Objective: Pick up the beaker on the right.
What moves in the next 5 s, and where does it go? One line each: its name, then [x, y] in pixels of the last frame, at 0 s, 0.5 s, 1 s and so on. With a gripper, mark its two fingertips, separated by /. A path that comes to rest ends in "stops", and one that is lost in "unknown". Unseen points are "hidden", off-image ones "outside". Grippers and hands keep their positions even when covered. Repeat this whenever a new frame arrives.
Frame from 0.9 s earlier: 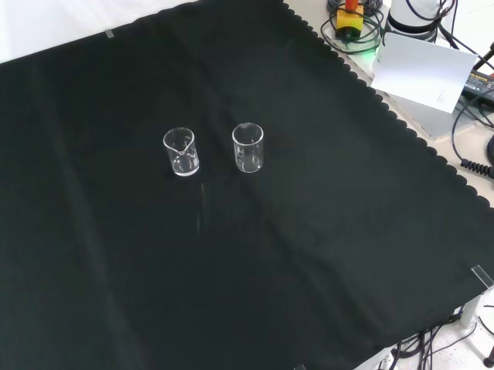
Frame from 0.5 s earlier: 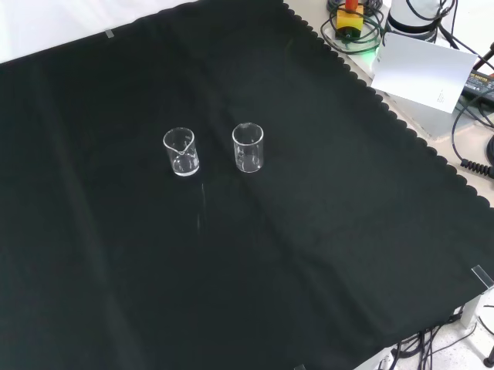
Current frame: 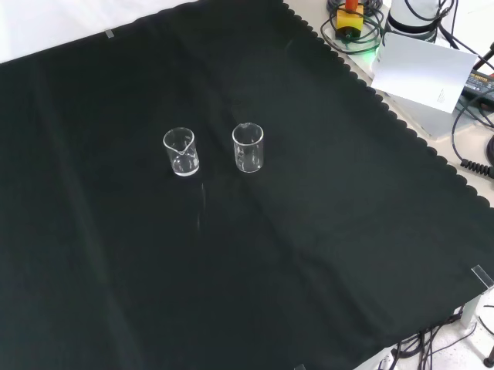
white and black robot gripper: outside outside [184, 8]/[235, 22] [159, 45]/[216, 58] [145, 82]/[202, 88] [144, 111]/[198, 113] [145, 125]/[200, 124] [146, 135]/[202, 132] [150, 144]/[203, 139] [153, 152]/[204, 146] [155, 157]/[202, 150]

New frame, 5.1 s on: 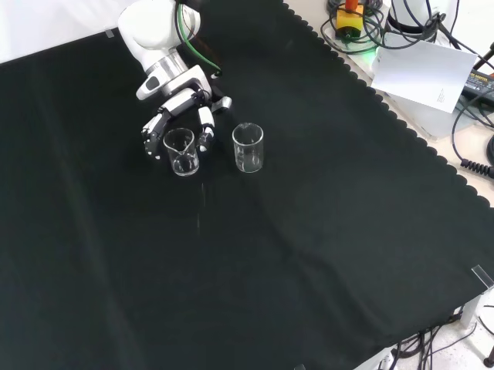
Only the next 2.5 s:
clear glass beaker: [181, 152] [181, 152] [180, 150] [179, 139] [173, 112] [187, 91]
white and black robot gripper: [156, 158]/[202, 150] [157, 160]/[201, 152] [163, 158]/[200, 152] [160, 143]/[200, 142] [152, 114]/[196, 115] [164, 95]/[211, 94]

